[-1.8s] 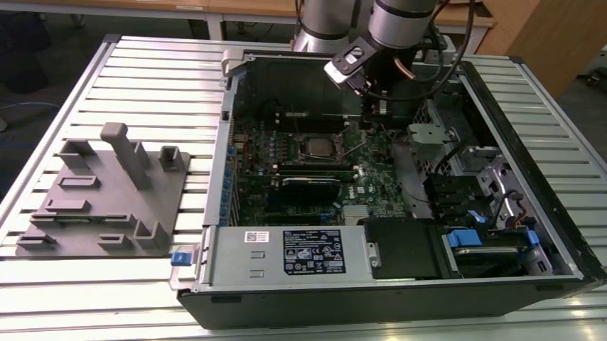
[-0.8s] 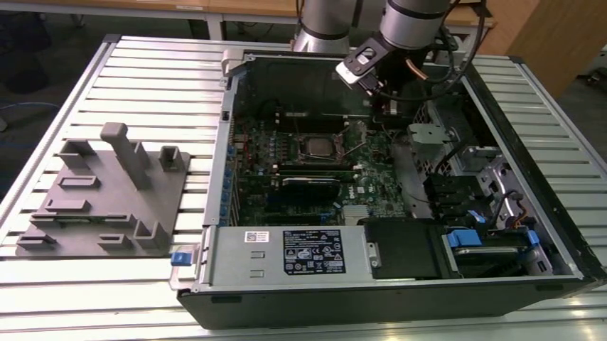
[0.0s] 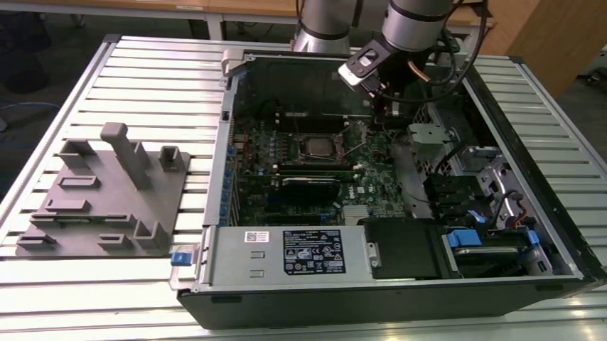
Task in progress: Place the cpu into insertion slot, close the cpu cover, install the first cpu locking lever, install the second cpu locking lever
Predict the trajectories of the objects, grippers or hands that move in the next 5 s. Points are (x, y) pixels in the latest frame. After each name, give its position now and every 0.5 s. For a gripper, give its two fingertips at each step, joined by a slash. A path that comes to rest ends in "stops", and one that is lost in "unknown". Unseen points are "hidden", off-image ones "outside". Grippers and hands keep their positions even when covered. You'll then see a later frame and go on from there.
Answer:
metal cpu socket cover: (354, 139) (354, 139) (354, 139) (354, 139) (354, 139) (354, 139) (353, 139) (351, 137) (349, 136) (345, 134) (340, 134)
gripper: (375, 132)/(375, 132) (375, 134)/(375, 134) (375, 134)/(375, 134) (375, 135)/(375, 135) (375, 135)/(375, 135) (374, 135)/(374, 134) (371, 134)/(371, 134) (368, 133)/(368, 133) (364, 132)/(364, 132) (361, 131)/(361, 131) (355, 130)/(355, 130)

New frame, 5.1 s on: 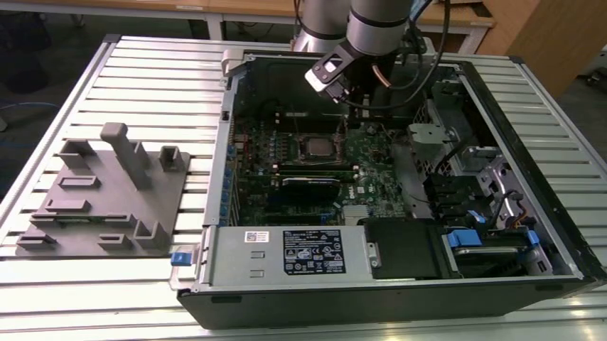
metal cpu socket cover: (339, 134) (327, 141) (321, 146) stops
gripper: (354, 130)/(354, 130) (348, 130)/(348, 130) (344, 130)/(344, 129) (344, 130)/(344, 129) (341, 130)/(341, 130) (339, 131)/(339, 130) (339, 131)/(339, 130) (338, 131)/(338, 131) (337, 131)/(337, 131) stops

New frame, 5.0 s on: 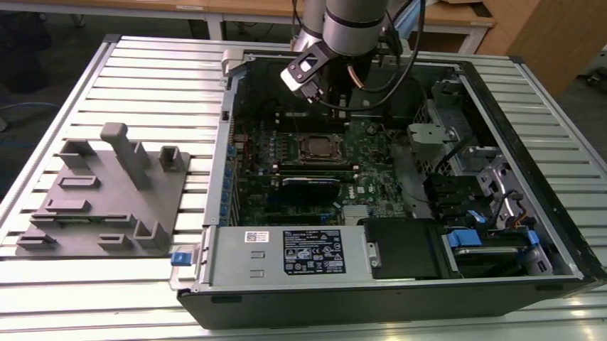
gripper: (333, 131)/(333, 131) (331, 131)/(331, 131) (329, 131)/(329, 131) (327, 131)/(327, 131) (325, 131)/(325, 131) (323, 131)/(323, 131) (322, 131)/(322, 131) (320, 131)/(320, 131) stops

